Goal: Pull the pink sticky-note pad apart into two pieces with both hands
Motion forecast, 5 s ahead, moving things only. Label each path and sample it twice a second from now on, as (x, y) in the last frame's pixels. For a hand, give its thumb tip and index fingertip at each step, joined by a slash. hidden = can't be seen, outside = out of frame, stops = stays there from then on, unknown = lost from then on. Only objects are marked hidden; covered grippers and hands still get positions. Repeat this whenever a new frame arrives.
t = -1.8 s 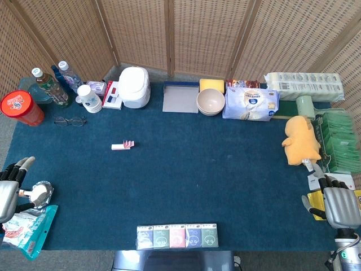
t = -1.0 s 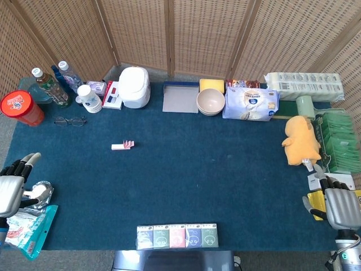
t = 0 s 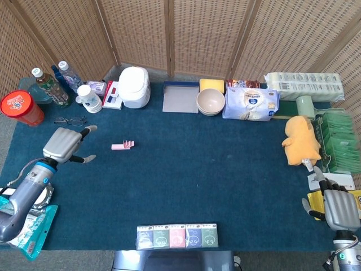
pink sticky-note pad: (122, 146) (122, 146) (122, 146) (122, 146) (122, 146) (122, 146) (121, 148) (124, 148) (130, 150) (147, 159) (159, 164)
small pink sticky-note stack: (123, 146) (123, 146) (123, 146) (123, 146) (123, 146) (123, 146) (123, 148) (126, 148) (132, 152) (148, 161) (161, 166)
left robot hand: (95, 156)/(96, 128) (109, 150)/(115, 132) (108, 150)/(114, 136) (109, 151)/(114, 139) (111, 151)/(116, 141) (112, 151)/(115, 143) (112, 152)/(115, 146) (113, 150)/(115, 144) (117, 150)/(121, 144) (133, 155)/(137, 150) (146, 159)/(151, 154)
right robot hand: (303, 199)/(315, 167) (306, 200)/(319, 168) (307, 201)/(321, 169) (309, 202)/(324, 170) (311, 203)/(327, 171) (312, 204)/(329, 172) (315, 205)/(332, 174) (312, 204)/(329, 172) (287, 193)/(299, 160) (249, 187)/(256, 152) (223, 184)/(228, 149)

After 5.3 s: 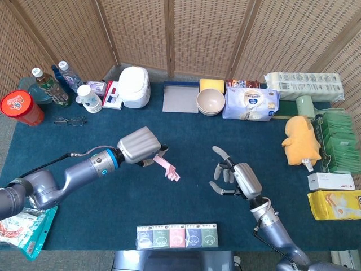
pink sticky-note pad: (166, 166) (170, 167) (169, 164) (170, 162) (172, 163) (173, 165) (173, 165) (175, 164) (175, 163) stops
small pink sticky-note stack: (168, 168) (172, 169) (171, 165) (172, 164) (174, 165) (174, 167) (175, 167) (177, 166) (177, 165) stops
left robot hand: (153, 161)/(158, 156) (157, 162)/(162, 157) (156, 159)/(161, 154) (157, 158)/(162, 153) (159, 159)/(163, 154) (160, 161)/(164, 156) (161, 161)/(165, 156) (162, 160)/(166, 155) (161, 159)/(166, 154) (160, 158)/(166, 152) (160, 157)/(165, 151)
right robot hand: (210, 182)/(213, 147) (200, 181)/(199, 153) (195, 183)/(192, 156) (191, 180)/(188, 155) (188, 176)/(185, 154) (186, 176)/(182, 157) (183, 176)/(180, 161) (181, 176)/(179, 162) (181, 176)/(178, 158) (187, 173)/(185, 152) (189, 172)/(186, 151)

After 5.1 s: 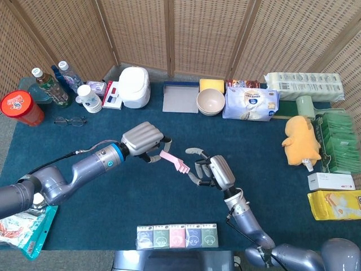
right robot hand: (188, 172)/(186, 151) (188, 174)/(184, 151) (185, 176)/(180, 155) (184, 176)/(179, 159) (184, 176)/(181, 164) (182, 175)/(180, 165) (180, 174)/(179, 166) (180, 173)/(181, 168) (180, 173)/(182, 170) stops

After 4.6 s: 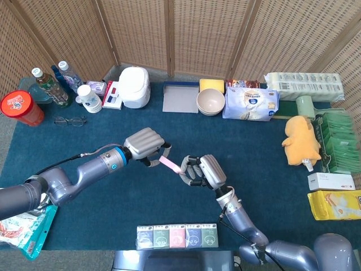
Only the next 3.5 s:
pink sticky-note pad: (169, 163) (167, 162) (161, 159) (155, 154) (156, 151) (151, 147) stops
small pink sticky-note stack: (174, 167) (175, 168) (180, 168) (190, 167) (182, 193) stops
left robot hand: (160, 161)/(164, 157) (158, 160)/(162, 155) (152, 157)/(157, 152) (146, 152)/(151, 148) (147, 150)/(152, 145) (145, 149)/(161, 128) (109, 155)/(120, 129) (51, 189)/(52, 159)
right robot hand: (180, 173)/(183, 171) (181, 173)/(183, 171) (183, 173)/(185, 171) (191, 170)/(193, 168) (203, 167)/(201, 139) (215, 161)/(213, 134) (240, 159)/(237, 138) (270, 173)/(267, 156)

